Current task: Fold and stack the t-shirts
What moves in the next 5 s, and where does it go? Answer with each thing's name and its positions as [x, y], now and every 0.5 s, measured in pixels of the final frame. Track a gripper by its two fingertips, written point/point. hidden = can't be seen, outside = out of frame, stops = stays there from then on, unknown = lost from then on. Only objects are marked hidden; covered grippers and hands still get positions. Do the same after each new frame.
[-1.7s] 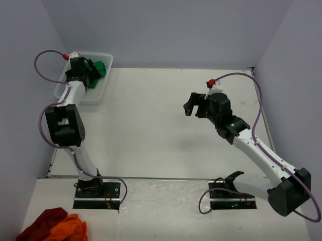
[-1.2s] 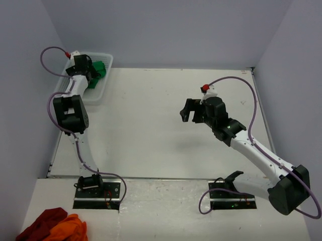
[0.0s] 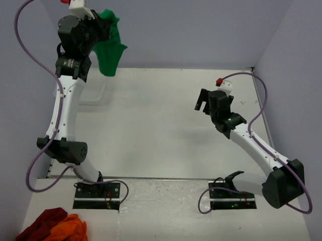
green t-shirt: [109, 44] [147, 91] [155, 127] [168, 143] stops
robot's left gripper: [108, 21]/[108, 21] [132, 64]/[132, 64] [160, 117]/[160, 117] [141, 107]/[158, 107] [134, 119]/[137, 118] [136, 124]/[140, 123] [135, 124]/[139, 124] [135, 127]/[140, 127] [135, 127]/[140, 127] [135, 127]/[140, 127] [136, 132]/[146, 132]
robot's right gripper: [199, 102]/[217, 106] [215, 97]/[233, 104] [210, 99]/[228, 104] [194, 109]/[210, 110] [184, 145]/[194, 144] [182, 157]/[191, 157] [182, 155]/[189, 154] [181, 155]/[188, 155] [179, 156]/[187, 156] [184, 156]/[184, 156] [183, 137]/[183, 137]

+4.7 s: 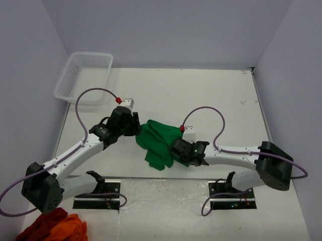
green t-shirt: [167, 144] [166, 142] [176, 135] [181, 133] [182, 133] [183, 134] [176, 131] [175, 108] [177, 130] [169, 137] [162, 132]
robot's left gripper: [134, 128]/[141, 128] [137, 136]/[147, 136] [141, 137]/[150, 138] [160, 153]/[165, 155] [167, 154]/[171, 156] [170, 154]/[170, 154] [143, 111]/[143, 111] [99, 93]/[99, 93] [94, 94]/[94, 94] [124, 113]/[124, 113] [107, 109]/[112, 106]
robot's right gripper: [185, 155]/[185, 155] [184, 127]/[184, 127] [192, 93]/[192, 93] [195, 87]/[195, 87] [197, 90]/[197, 90] [200, 93]/[200, 93] [205, 91]/[205, 91] [247, 70]/[247, 70] [261, 81]/[261, 81] [195, 93]/[195, 93] [191, 96]/[200, 95]

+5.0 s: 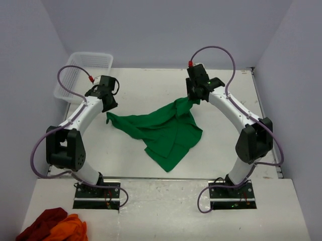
robot's left gripper: [107, 109]/[112, 107] [149, 118]/[149, 118] [165, 139]/[166, 139] [167, 156]/[169, 156] [165, 155]/[166, 155] [164, 145]/[164, 145] [144, 133]/[144, 133] [139, 134]/[139, 134] [141, 135]/[141, 135] [141, 134]/[141, 134] [135, 130]/[135, 130]
robot's right gripper: [192, 97]/[199, 96] [188, 103]/[198, 103] [188, 113]/[200, 113] [187, 120]/[200, 119] [183, 131]/[195, 130] [186, 142]/[199, 141] [191, 121]/[202, 122] [200, 118]/[205, 119] [201, 110]/[207, 111] [201, 111]/[207, 112] [199, 111]/[208, 115]

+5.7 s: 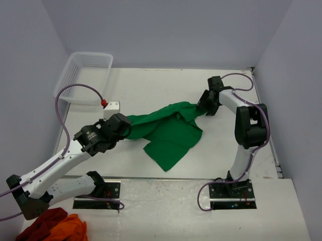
green t-shirt: [165, 132] [162, 134] [160, 135] [159, 136] [157, 137] [157, 137] [157, 137] [157, 136] [158, 136] [161, 135] [163, 131]
robot's left gripper: [115, 131]/[115, 131] [107, 131]/[107, 131] [109, 130]/[109, 130] [114, 127]/[114, 127] [122, 122]/[122, 122] [124, 124]/[124, 124] [131, 130]/[131, 130] [154, 130]/[154, 130] [166, 143]/[166, 143] [170, 144]/[170, 144] [178, 136]/[178, 136]
robot's right gripper: [198, 110]/[206, 115] [198, 109]/[206, 113] [196, 110]/[203, 114] [197, 110]/[203, 112] [197, 115]/[203, 117] [199, 114]/[199, 114] [190, 118]/[190, 118] [189, 112]/[189, 112] [195, 105]/[195, 105] [184, 127]/[184, 127] [189, 139]/[195, 139]

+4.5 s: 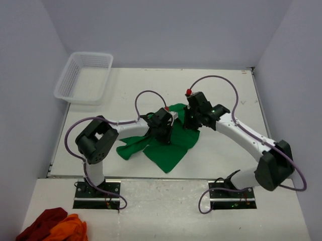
green t-shirt: [162, 135] [163, 131] [162, 131] [162, 131] [162, 131] [162, 131] [167, 127] [177, 120] [187, 113] [183, 112] [178, 109]
robot's left gripper: [170, 144]/[170, 144] [178, 136]/[178, 136] [167, 125]/[167, 125] [167, 111]/[167, 111] [163, 112]/[163, 112] [157, 111]/[157, 111] [147, 122]/[147, 122] [134, 121]/[134, 121] [135, 124]/[135, 124] [159, 128]/[162, 129] [167, 121]/[171, 123]
robot's right gripper: [184, 127]/[184, 127] [189, 139]/[195, 139] [185, 150]/[193, 150] [181, 158]/[190, 158] [180, 163]/[188, 163] [178, 164]/[180, 164] [181, 153]/[181, 153] [173, 97]/[173, 97] [192, 56]/[192, 56] [185, 61]/[185, 61] [183, 64]/[183, 64]

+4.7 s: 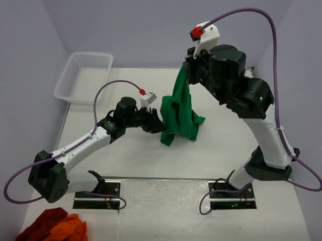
green t-shirt: [181, 111] [177, 108] [181, 117] [181, 118] [181, 118] [181, 118] [181, 118] [180, 118] [180, 118] [180, 118] [164, 122]
robot's left gripper: [163, 126]/[167, 128] [166, 121]/[169, 122] [161, 123]/[165, 124] [158, 122]/[166, 124] [156, 120]/[165, 122] [154, 118]/[164, 121] [157, 122]/[166, 126] [158, 126]/[168, 129] [161, 127]/[169, 130] [162, 126]/[162, 126] [138, 106]/[138, 106]
robot's right gripper: [184, 62]/[184, 62] [184, 64]/[184, 64] [187, 66]/[187, 66] [188, 66]/[188, 66] [188, 66]/[188, 66] [187, 67]/[187, 67] [187, 67]/[187, 67] [185, 68]/[185, 68] [185, 68]/[185, 68] [185, 68]/[185, 68] [187, 75]/[187, 75]

